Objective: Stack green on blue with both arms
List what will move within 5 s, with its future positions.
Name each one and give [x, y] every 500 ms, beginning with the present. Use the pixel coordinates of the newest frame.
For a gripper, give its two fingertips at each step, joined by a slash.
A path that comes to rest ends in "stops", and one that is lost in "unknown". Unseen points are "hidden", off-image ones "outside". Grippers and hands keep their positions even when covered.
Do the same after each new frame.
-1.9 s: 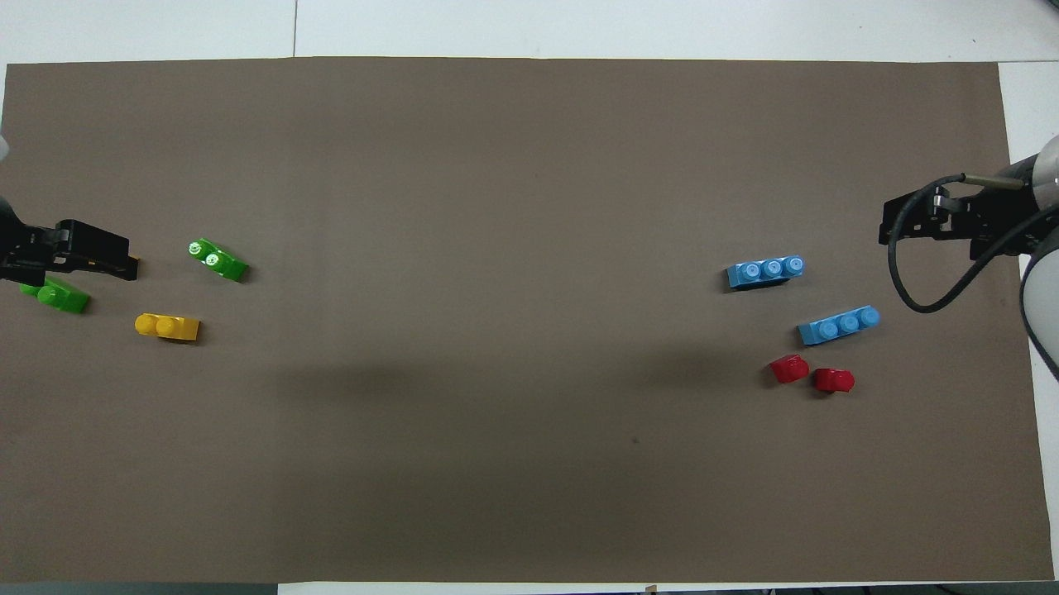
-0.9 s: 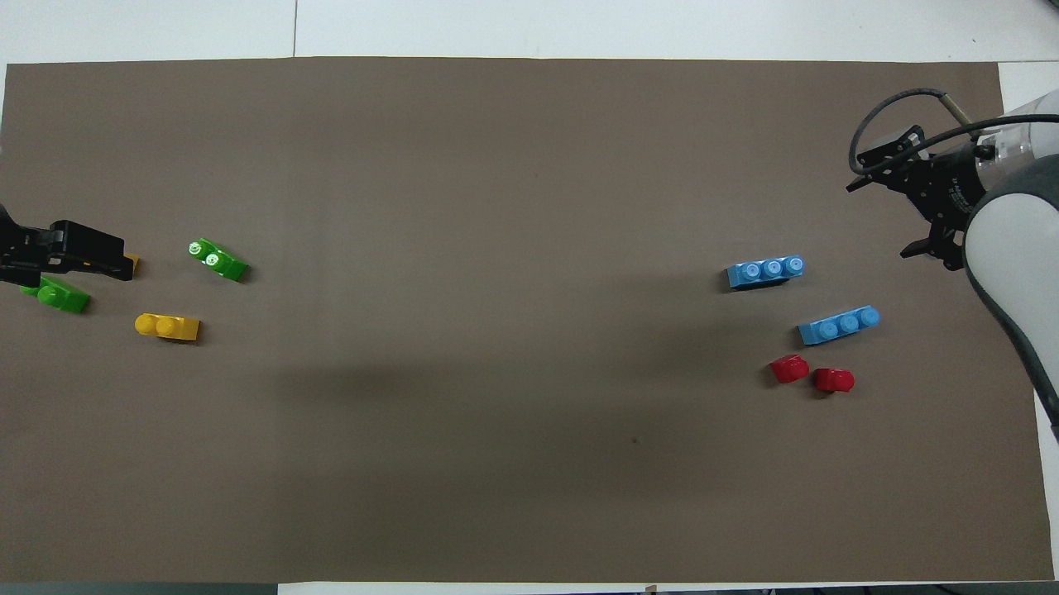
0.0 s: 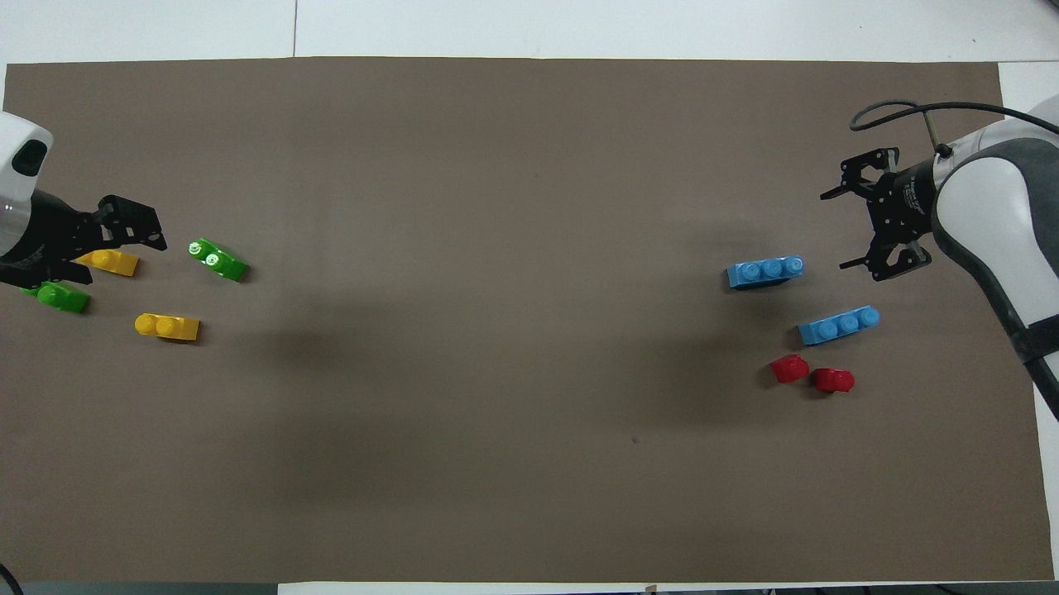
green brick: [218, 259] [218, 259] [218, 259] [218, 259] [218, 259] [218, 259] [217, 260] [220, 261] [244, 258] [311, 262] [394, 281]
blue brick: [766, 271] [766, 271] [766, 271] [766, 271] [766, 271] [764, 269] [740, 257] [640, 263] [548, 286] [508, 308] [498, 320]
robot's left gripper: [155, 241]/[85, 273] [166, 221]/[110, 264] [175, 215]/[131, 263] [202, 213]/[167, 263] [214, 215]/[181, 264] [216, 219]/[184, 267] [215, 233]/[196, 261] [213, 240]/[202, 257] [235, 236]/[223, 254] [301, 243]/[292, 265] [385, 266]/[381, 290]
robot's right gripper: [843, 262]/[824, 199] [820, 274]/[805, 215] [802, 284]/[791, 227] [795, 289]/[784, 233] [785, 289]/[775, 238] [782, 276]/[778, 252] [772, 268]/[767, 247] [661, 268]/[655, 245] [568, 296]/[567, 273] [524, 320]/[525, 298] [519, 333]/[521, 311]

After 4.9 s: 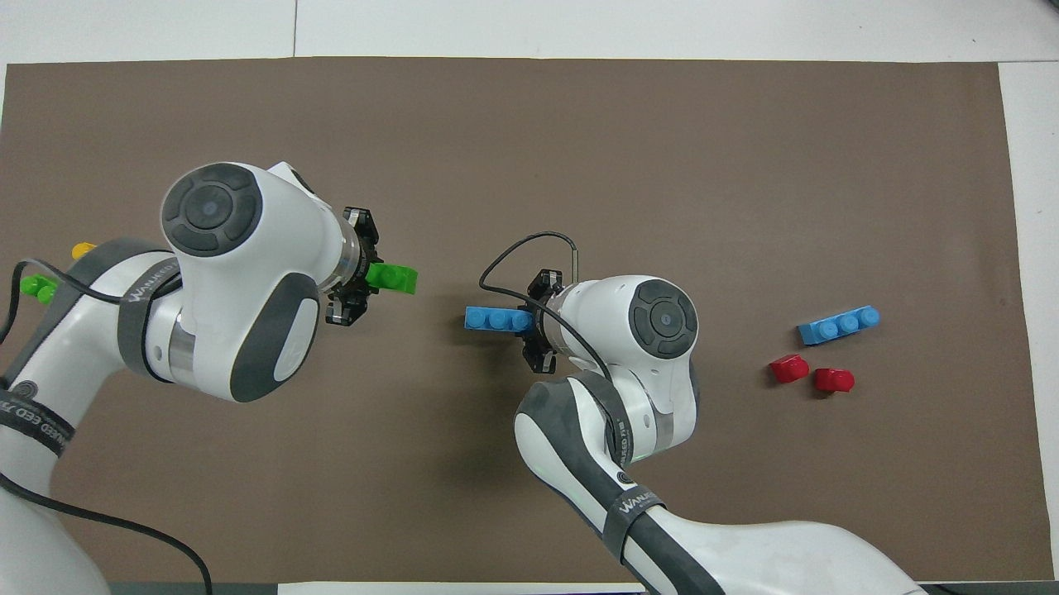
green brick: [389, 278] [434, 309] [472, 334] [481, 335] [483, 332] stops
robot's left gripper: [375, 262]/[371, 286] [438, 298]/[438, 322] [454, 319]/[454, 343] [466, 324]/[466, 347] [465, 320]/[466, 343] [470, 317]/[471, 339] [470, 314]/[470, 341] [444, 281]/[443, 342] [381, 261]/[369, 323] [332, 248]/[302, 306] [248, 230]/[196, 277]
robot's right gripper: [519, 332]/[521, 310] [521, 341]/[522, 319] [522, 343]/[523, 321] [522, 343]/[523, 321] [522, 343]/[523, 321] [522, 343]/[523, 321] [522, 343]/[523, 321] [524, 347]/[526, 317] [542, 349]/[547, 292] [622, 329]/[608, 271] [726, 297]/[685, 251]

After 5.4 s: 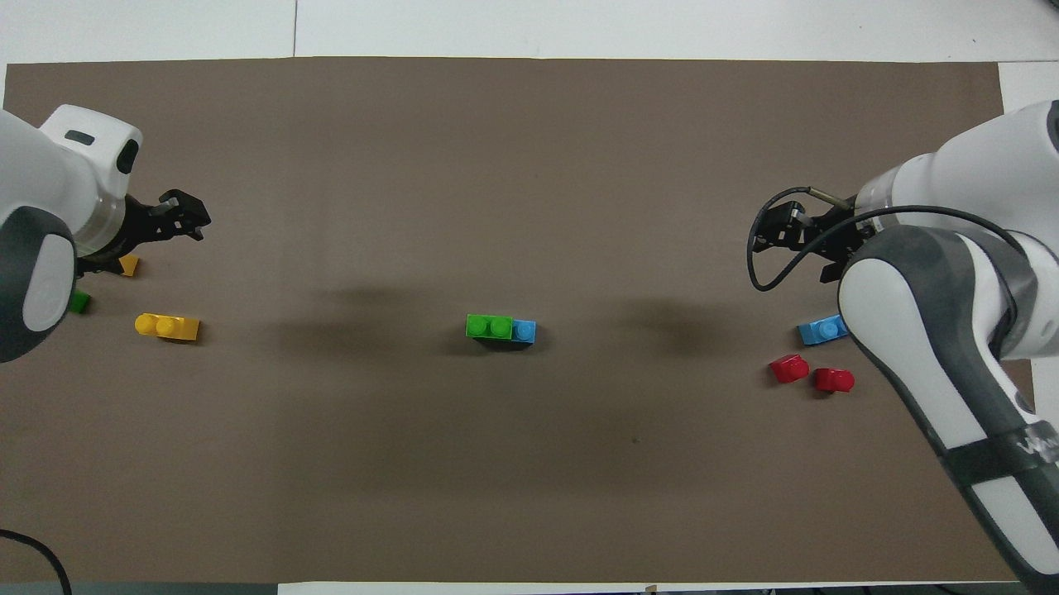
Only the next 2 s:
robot's left gripper: [191, 232]/[117, 263] [143, 276]/[52, 289] [130, 295]/[36, 307] [124, 285]/[34, 301] [127, 283]/[37, 294]
robot's right gripper: [818, 273]/[757, 245] [897, 273]/[820, 265] [936, 283]/[851, 276] [949, 276]/[863, 271] [965, 266]/[878, 265]

